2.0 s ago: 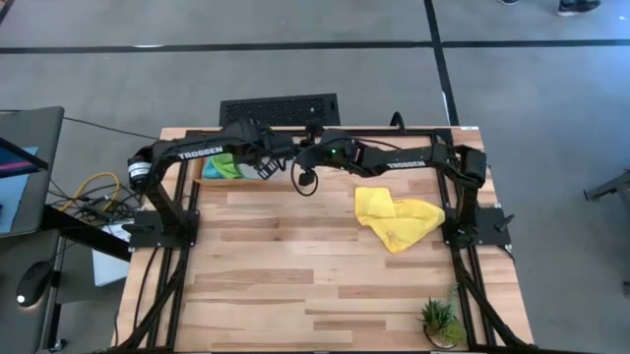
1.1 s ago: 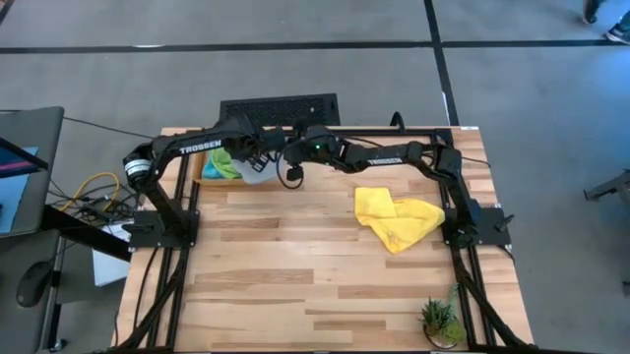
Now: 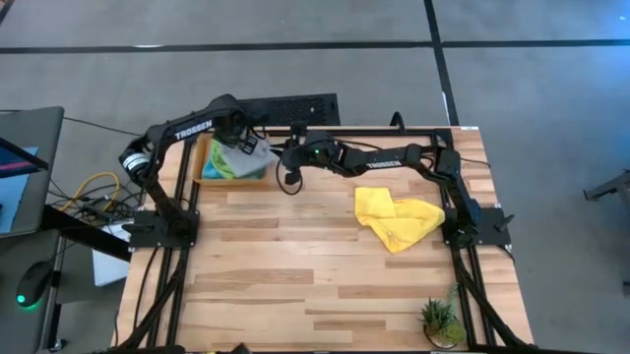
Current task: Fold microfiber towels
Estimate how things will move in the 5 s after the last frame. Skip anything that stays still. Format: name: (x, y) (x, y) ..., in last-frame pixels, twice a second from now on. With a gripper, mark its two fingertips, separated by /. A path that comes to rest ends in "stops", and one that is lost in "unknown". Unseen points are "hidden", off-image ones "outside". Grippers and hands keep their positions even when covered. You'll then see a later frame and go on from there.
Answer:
robot's left gripper: (223, 139)/(223, 139) (220, 141)/(220, 141) (216, 138)/(222, 141) (236, 144)/(241, 148) (242, 150)/(246, 154) (246, 140)/(250, 145) (267, 143)/(270, 149) (297, 179)/(298, 186) (297, 191)/(297, 198) stops
robot's right gripper: (270, 150)/(270, 145) (273, 147)/(276, 134) (271, 156)/(273, 143) (278, 154)/(280, 143) (290, 155)/(291, 143) (309, 153)/(310, 140) (361, 166)/(361, 154) (385, 215)/(389, 205) (395, 232)/(403, 226) (394, 241)/(402, 235) (392, 243)/(400, 237)

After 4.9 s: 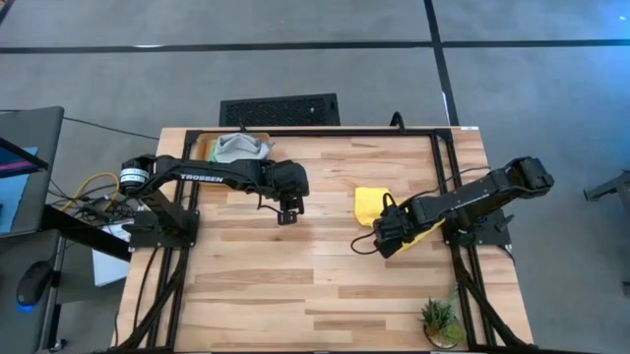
yellow microfiber towel: (397, 217) (397, 217) (396, 215) (394, 211) (395, 211) (396, 213) (397, 214) (397, 214) (397, 214) (390, 211) (374, 204)
robot's left gripper: (299, 194)/(299, 201) (299, 194)/(299, 201) (303, 194)/(303, 201) (331, 197)/(330, 204) (357, 203)/(355, 210) (381, 207)/(379, 213) (377, 219)/(373, 225) (380, 220)/(376, 226) (380, 213)/(376, 219) (375, 202)/(374, 205) (350, 181)/(350, 181)
robot's right gripper: (393, 242)/(401, 236) (395, 240)/(395, 240) (382, 230)/(382, 230) (387, 210)/(387, 210) (384, 215)/(384, 215) (386, 223)/(386, 223) (387, 225)/(387, 225) (386, 223)/(386, 223) (387, 227)/(387, 226) (390, 225)/(390, 225) (394, 187)/(394, 187)

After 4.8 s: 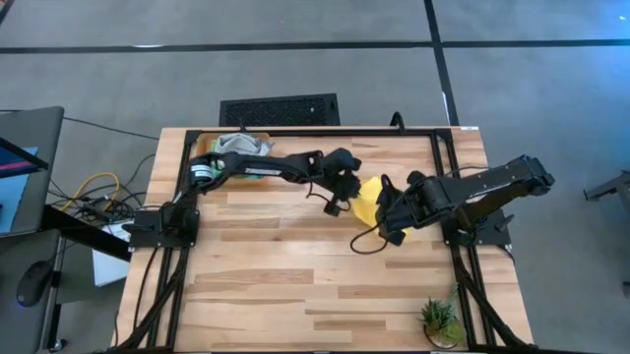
yellow microfiber towel: (379, 206) (366, 199) (352, 192) (341, 195) (333, 213) (333, 220) stops
robot's left gripper: (360, 195)/(360, 195) (336, 153)/(336, 153) (325, 159)/(325, 159) (318, 210)/(318, 210) (315, 235)/(315, 235) (313, 237)/(313, 244) (323, 221)/(320, 229) (317, 211)/(316, 217) (309, 204)/(308, 210) (307, 210)/(307, 213) (308, 209)/(308, 210)
robot's right gripper: (394, 207)/(394, 207) (395, 161)/(395, 161) (388, 159)/(388, 158) (382, 207)/(382, 207) (377, 240)/(377, 238) (378, 247)/(378, 240) (376, 245)/(378, 234) stops

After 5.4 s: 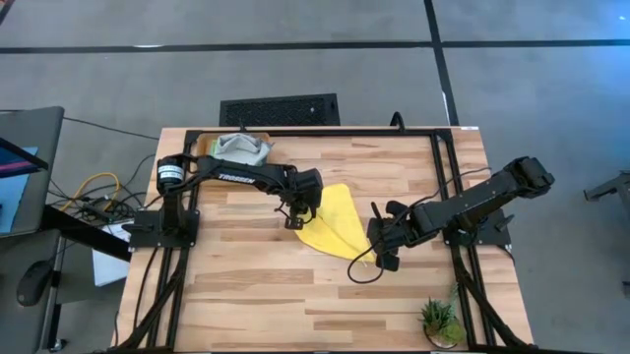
robot's left gripper: (307, 209)/(307, 210) (307, 207)/(306, 213) (308, 207)/(308, 212) (309, 210)/(309, 215) (309, 204)/(309, 204) (311, 206)/(310, 207) (305, 209)/(304, 213) (307, 210)/(306, 215) (306, 208)/(306, 208) (307, 211)/(307, 211) (297, 220)/(297, 220)
robot's right gripper: (378, 244)/(380, 234) (378, 244)/(380, 234) (378, 244)/(380, 234) (378, 244)/(380, 234) (378, 244)/(380, 234) (378, 244)/(380, 234) (378, 244)/(380, 234) (378, 244)/(380, 234) (378, 244)/(380, 234) (376, 238)/(378, 228) (370, 232)/(371, 222)

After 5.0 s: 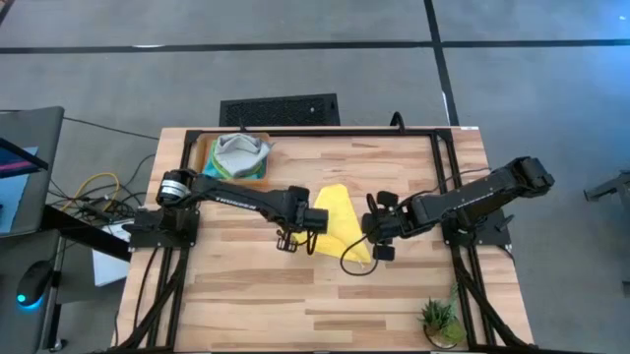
yellow microfiber towel: (331, 226) (330, 232) (328, 232) (329, 230) (330, 228) (330, 225) (323, 218) (317, 210) (330, 180) (400, 184) (402, 189)
robot's left gripper: (297, 220)/(297, 220) (284, 259)/(284, 259) (286, 243)/(286, 243) (311, 226)/(311, 226) (321, 228)/(321, 228) (316, 217)/(316, 217) (302, 204)/(302, 204) (296, 196)/(296, 196) (289, 145)/(289, 145) (294, 154)/(294, 154) (333, 184)/(333, 184)
robot's right gripper: (370, 232)/(371, 222) (346, 220)/(345, 209) (352, 238)/(348, 227) (333, 250)/(330, 239) (326, 242)/(327, 230) (335, 244)/(335, 233) (351, 242)/(351, 232) (362, 221)/(362, 220) (386, 163)/(386, 163) (391, 166)/(391, 166) (389, 173)/(389, 172)

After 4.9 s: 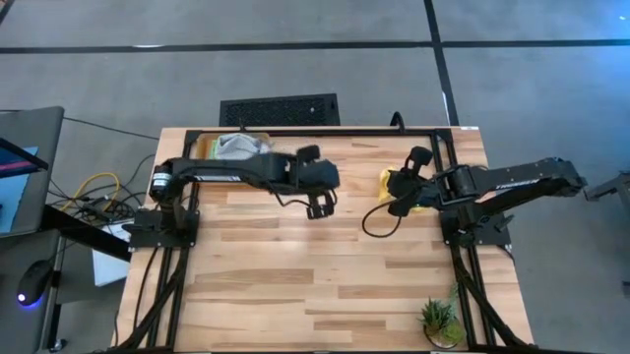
yellow microfiber towel: (403, 189) (397, 189) (392, 189) (391, 190) (391, 190) (390, 189) (389, 189) (367, 179) (357, 163) (353, 189) (353, 215)
robot's left gripper: (328, 182)/(328, 182) (358, 189)/(358, 189) (359, 185)/(361, 194) (376, 182)/(379, 194) (370, 182)/(374, 192) (361, 191)/(363, 198) (358, 192)/(358, 192) (338, 149)/(338, 149) (316, 149)/(316, 149) (311, 199)/(311, 199) (310, 230)/(310, 230)
robot's right gripper: (389, 172)/(389, 172) (389, 172)/(389, 172) (387, 169)/(387, 169) (386, 169)/(386, 168) (386, 169)/(386, 169) (386, 169)/(386, 169) (386, 168)/(386, 168) (392, 143)/(393, 143) (392, 152)/(392, 152) (398, 202)/(399, 202) (404, 240)/(404, 240)

